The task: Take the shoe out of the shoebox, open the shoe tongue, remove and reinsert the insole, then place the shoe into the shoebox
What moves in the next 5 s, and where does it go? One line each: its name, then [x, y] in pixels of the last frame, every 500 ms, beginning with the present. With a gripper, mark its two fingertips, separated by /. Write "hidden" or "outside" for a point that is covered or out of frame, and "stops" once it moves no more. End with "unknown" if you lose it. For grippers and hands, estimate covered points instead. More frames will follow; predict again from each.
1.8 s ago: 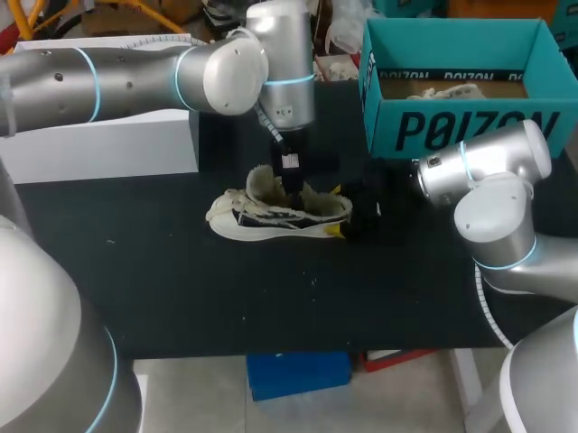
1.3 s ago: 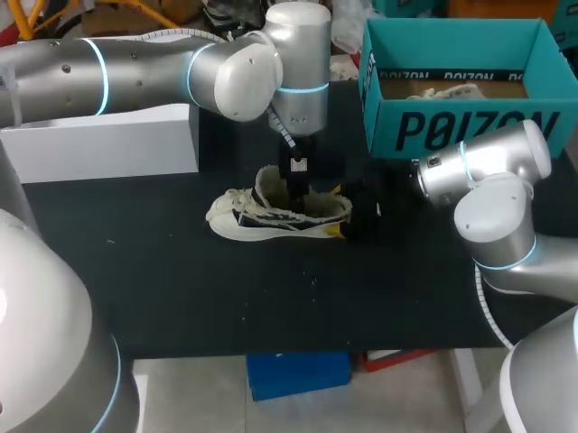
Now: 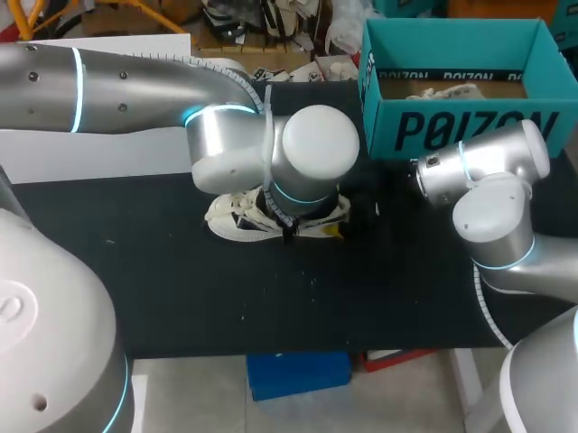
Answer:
blue and white insole: hidden hidden hidden [286, 210] [288, 209] [290, 210] [293, 208] [298, 201] [308, 188] [318, 173] [329, 158]
robot's left gripper: [278, 214]/[279, 226] [273, 220]/[274, 223] [273, 219]/[273, 221] [274, 213]/[275, 215] [286, 211]/[286, 217] [300, 205]/[300, 217] [323, 203]/[322, 212] [330, 204]/[329, 208] [332, 191]/[332, 195] [363, 148]/[363, 152] [352, 122]/[351, 125]

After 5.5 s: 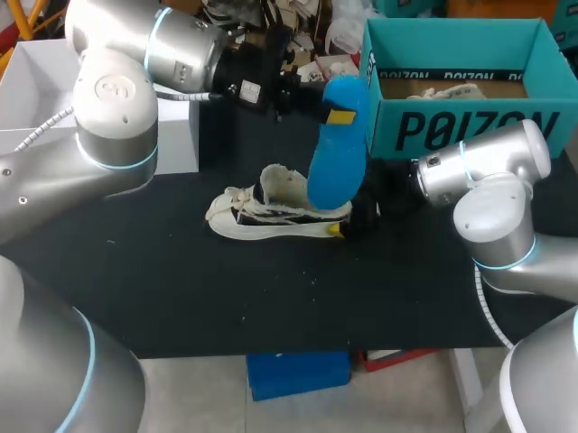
blue and white insole: [340, 143] [348, 110] [357, 78] [360, 66] stops
robot's left gripper: [354, 116]/[354, 118] [355, 68]/[354, 70] [367, 29]/[367, 31] [369, 24]/[368, 26] stops
robot's right gripper: [324, 230]/[326, 203] [324, 230]/[326, 203] [324, 230]/[326, 203] [326, 236]/[327, 204] [343, 227]/[342, 196] [343, 213]/[342, 181] [338, 212]/[335, 181] [335, 214]/[332, 181] [328, 211]/[325, 178] [335, 214]/[333, 179] [329, 221]/[327, 187]

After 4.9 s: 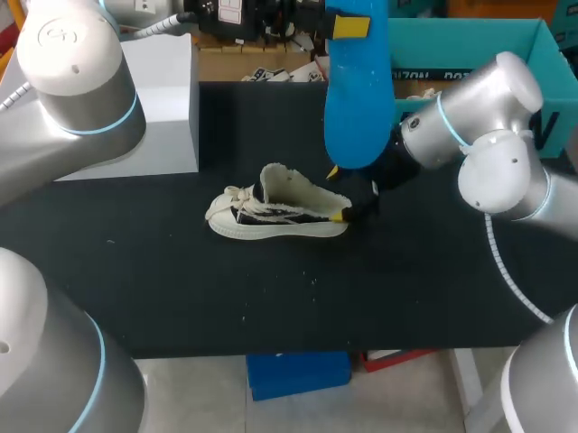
black and white canvas sneaker: [278, 207] [278, 207] [278, 207] [278, 207] [278, 207] [278, 207] [278, 207] [278, 206] [286, 198] [318, 173] [333, 172]
robot's right gripper: [331, 220]/[328, 185] [325, 225]/[323, 191] [323, 229]/[321, 195] [337, 213]/[333, 180] [326, 198]/[322, 165] [304, 194]/[299, 163] [299, 196]/[294, 166] [296, 188]/[294, 179] [296, 179]/[296, 179] [336, 157]/[336, 157] [342, 155]/[342, 155]

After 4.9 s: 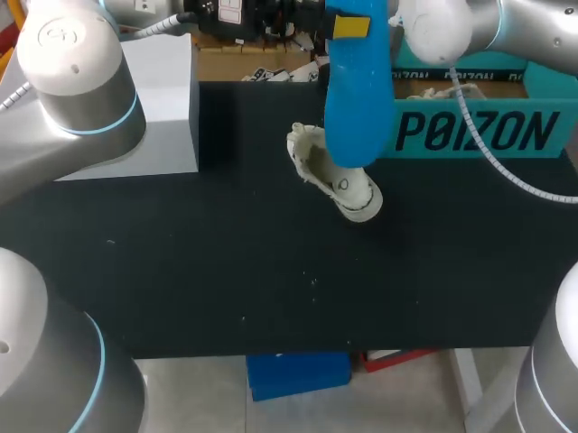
black and white canvas sneaker: [334, 170] [326, 176] [320, 183] [329, 188] stops
robot's right gripper: [344, 156]/[344, 156] [331, 161]/[331, 161] [324, 179]/[325, 179] [334, 187]/[334, 187] [336, 184]/[348, 185] [346, 163]/[376, 177] [359, 159]/[383, 175] [360, 160]/[383, 176] [344, 164]/[374, 163] [342, 167]/[373, 167] [342, 149]/[365, 160]

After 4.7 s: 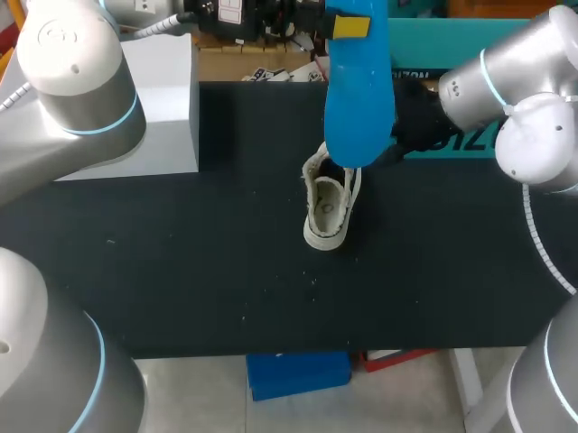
blue and white insole: [359, 67] [359, 67] [359, 67] [359, 67] [359, 67] [364, 73] [381, 102] [379, 113] [386, 136] [368, 179] [341, 222]
robot's left gripper: [368, 24]/[368, 26] [368, 24]/[368, 26] [368, 24]/[368, 26] [368, 24]/[368, 26] [368, 24]/[368, 26] [371, 22]/[370, 25] [402, 97]/[400, 103] [397, 115]/[395, 122] [407, 153]/[404, 159] [381, 212]/[378, 217] [354, 261]/[352, 265]
robot's right gripper: [342, 155]/[372, 161] [342, 146]/[360, 158] [345, 144]/[359, 164] [345, 148]/[365, 166] [350, 141]/[360, 166] [355, 142]/[354, 168] stops

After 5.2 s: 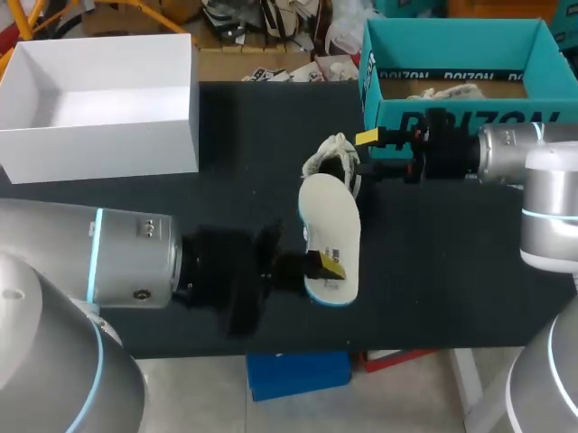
blue and white insole: [330, 238] [320, 257] [317, 270] [302, 270] [295, 250] [300, 223] [305, 199] [305, 189] stops
robot's left gripper: [343, 273]/[341, 277] [334, 293]/[332, 296] [327, 314]/[326, 316] [308, 318]/[307, 320] [300, 288]/[300, 290] [311, 263]/[310, 265] [318, 233]/[317, 235] [318, 227]/[318, 229] stops
robot's right gripper: [355, 142]/[354, 168] [354, 141]/[354, 167] [355, 141]/[354, 167] [355, 142]/[354, 168] [355, 142]/[354, 168] [355, 142]/[354, 168] [355, 142]/[354, 168] [351, 152]/[353, 176] [332, 163]/[337, 188] [314, 168]/[319, 195] [307, 175]/[310, 187]

